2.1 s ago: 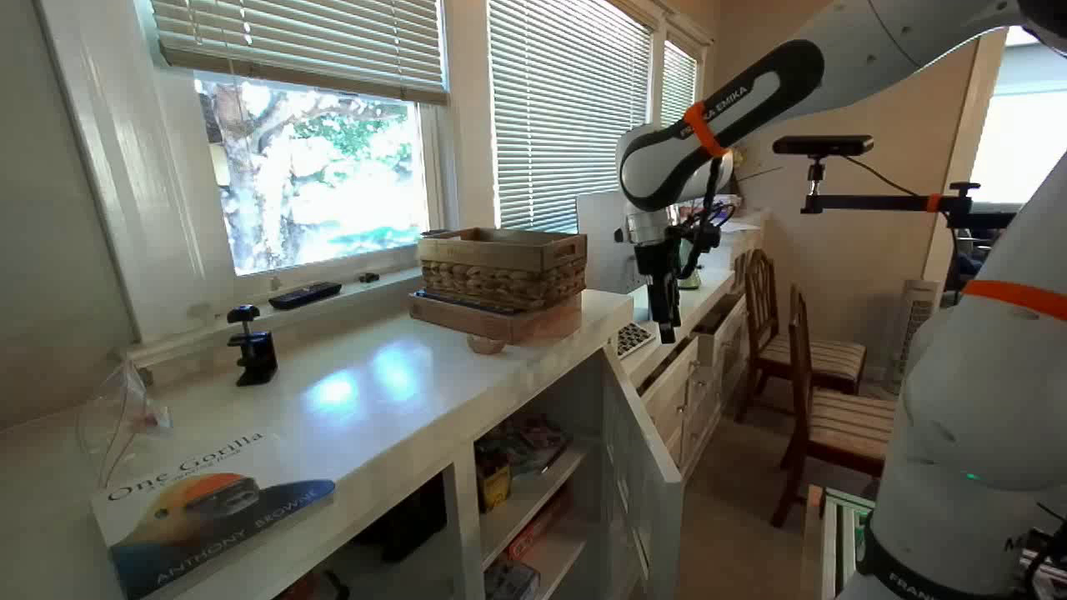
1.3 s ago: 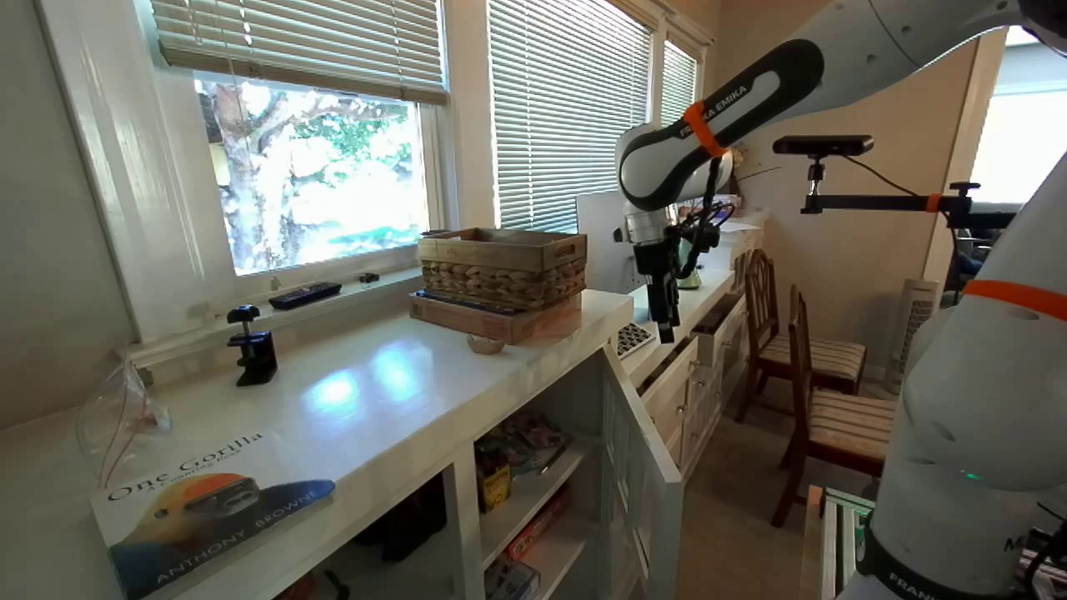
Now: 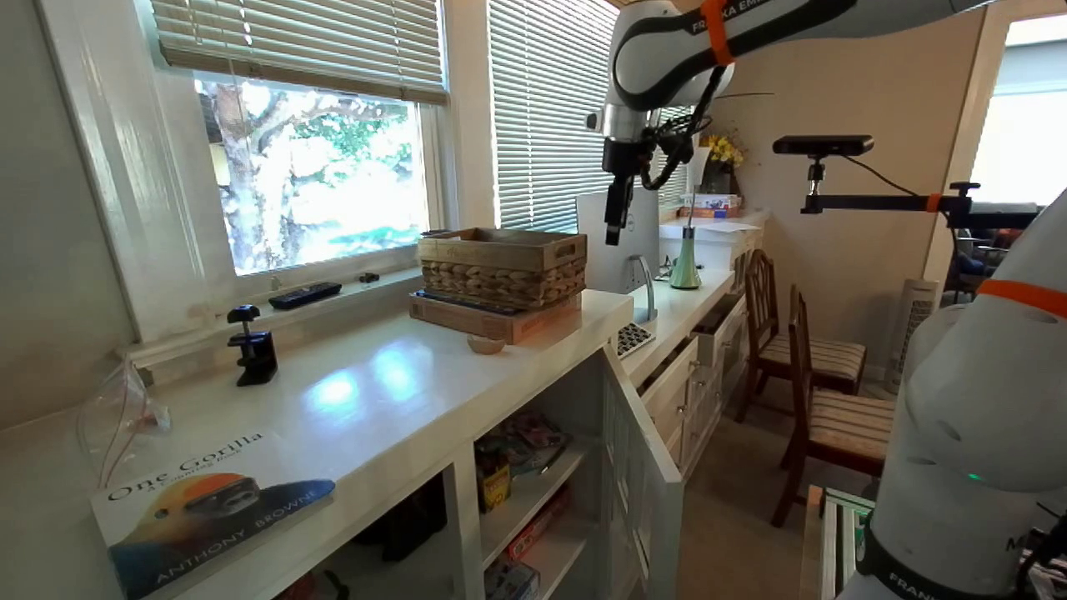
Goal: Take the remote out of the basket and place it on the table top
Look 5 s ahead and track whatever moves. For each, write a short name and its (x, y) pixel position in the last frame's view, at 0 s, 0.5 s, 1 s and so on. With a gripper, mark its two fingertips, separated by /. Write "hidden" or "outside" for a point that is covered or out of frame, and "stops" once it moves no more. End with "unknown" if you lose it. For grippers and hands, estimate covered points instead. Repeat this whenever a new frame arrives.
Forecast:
gripper: (620, 229)/(613, 245) (604, 203)/(597, 219) (604, 201)/(597, 217) (582, 200)/(572, 215) (549, 217)/(534, 230) (537, 231)/(519, 242) (531, 247)/(510, 256) (525, 253)/(505, 262) (528, 249)/(504, 256) (522, 261)/(497, 270) (512, 265)/(487, 274)

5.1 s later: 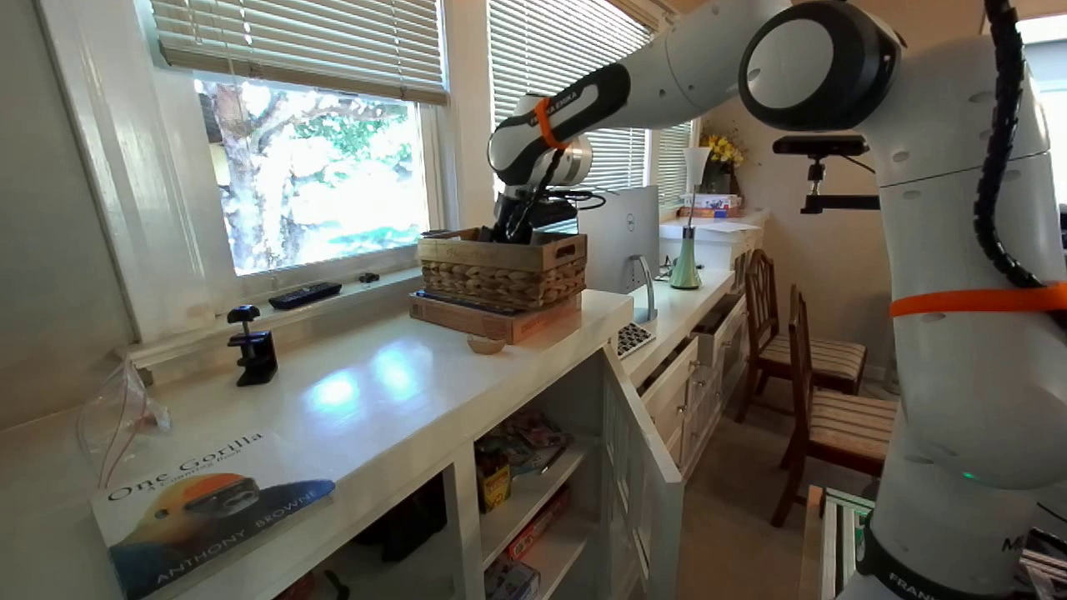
gripper: (511, 264)/(486, 274) (504, 268)/(483, 275) (495, 270)/(486, 273) (493, 264)/(490, 264) (498, 258)/(491, 259) (503, 257)/(479, 261) (498, 266)/(475, 269) (490, 268)/(481, 270) (491, 266)/(483, 267) (491, 253)/(483, 254) (493, 227)/(485, 227)

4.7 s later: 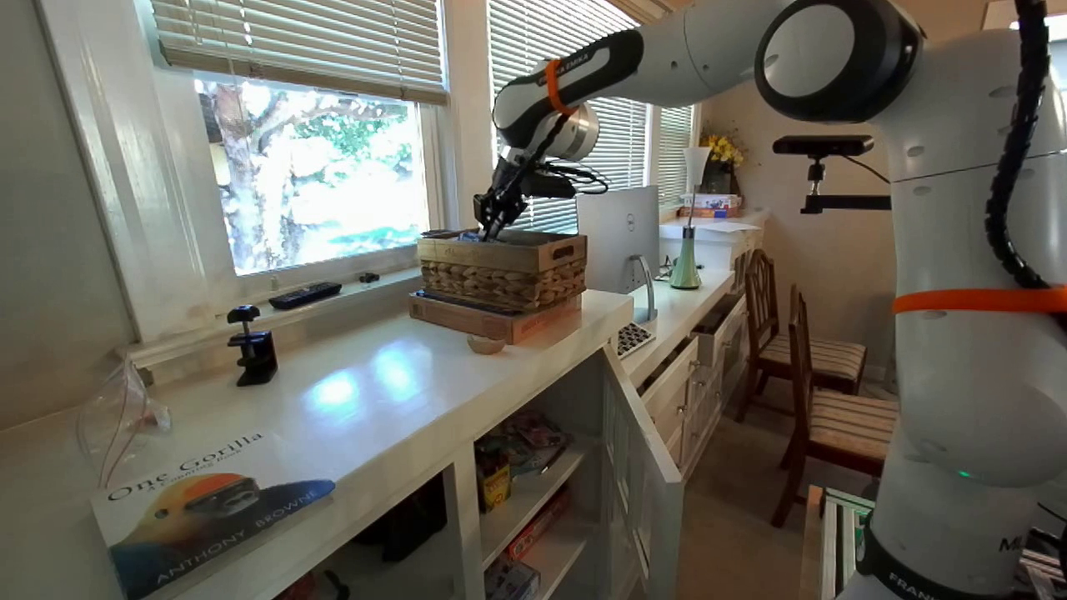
black remote control: (488, 248) (493, 225) (472, 234) (450, 246) (427, 258) (428, 306) (432, 342) stops
gripper: (491, 239)/(483, 240) (494, 215)/(486, 216) (477, 193)/(469, 195) (443, 204)/(435, 206) (422, 246)/(414, 249) (419, 296)/(412, 300) (425, 327)/(419, 333) (426, 326)/(420, 332) (429, 317)/(417, 327) (427, 292)/(403, 311) (421, 278)/(396, 296)

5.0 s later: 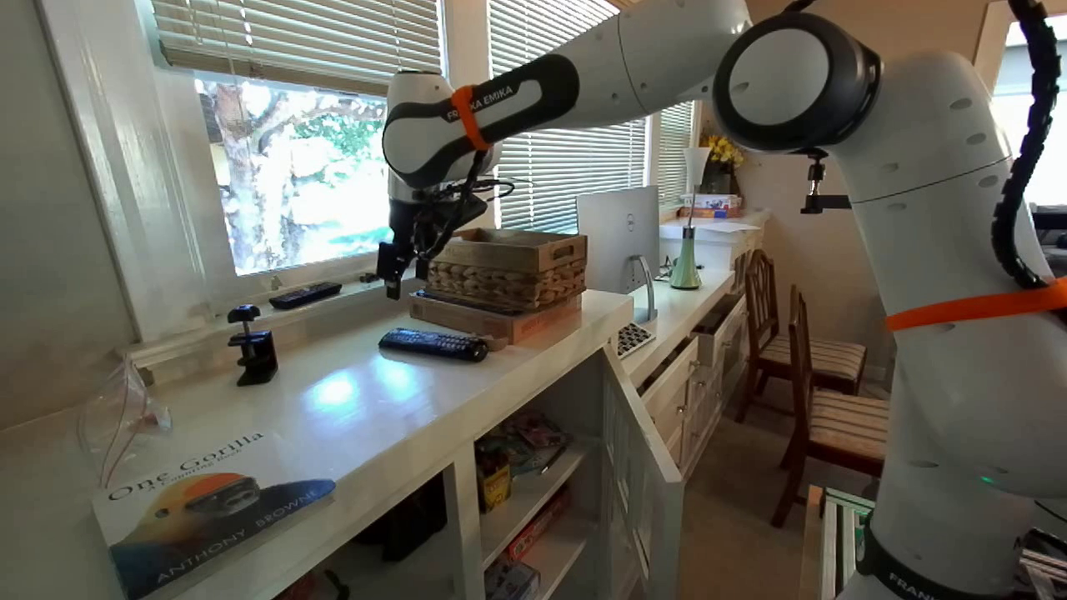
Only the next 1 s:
gripper: (421, 278)/(396, 296) (435, 267)/(405, 285) (445, 258)/(412, 274)

